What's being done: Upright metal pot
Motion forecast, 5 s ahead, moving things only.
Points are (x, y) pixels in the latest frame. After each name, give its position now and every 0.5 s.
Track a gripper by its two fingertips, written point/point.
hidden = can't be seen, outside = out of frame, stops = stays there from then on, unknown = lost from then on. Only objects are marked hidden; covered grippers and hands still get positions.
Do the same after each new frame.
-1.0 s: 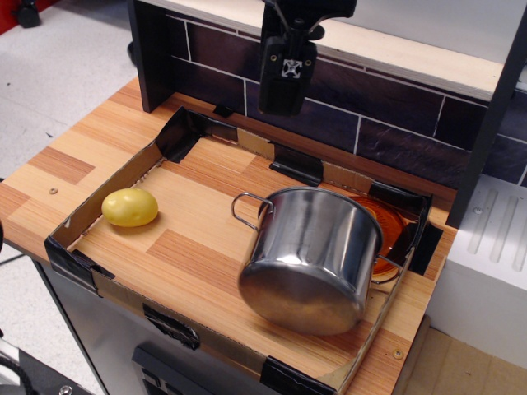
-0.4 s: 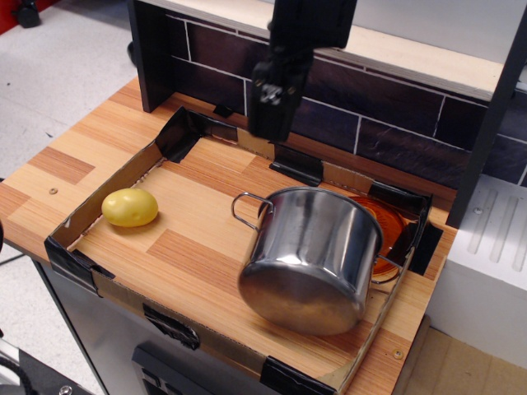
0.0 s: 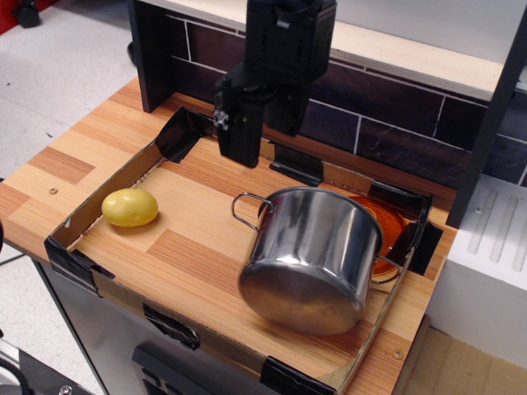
stainless steel pot: (310, 259) (310, 259) (310, 259) (314, 261) (320, 267) (313, 265) (306, 263) (279, 262) (257, 273) (252, 272) (247, 271)
black robot gripper: (241, 164)/(283, 133) (222, 176)/(264, 151) (233, 188)/(273, 163) (242, 223)/(281, 196) (255, 244)/(273, 230) (248, 249)/(265, 235) (240, 253)/(257, 240) (198, 264)/(248, 231) (165, 272)/(238, 225) (184, 214)/(252, 170) (203, 156)/(267, 116)

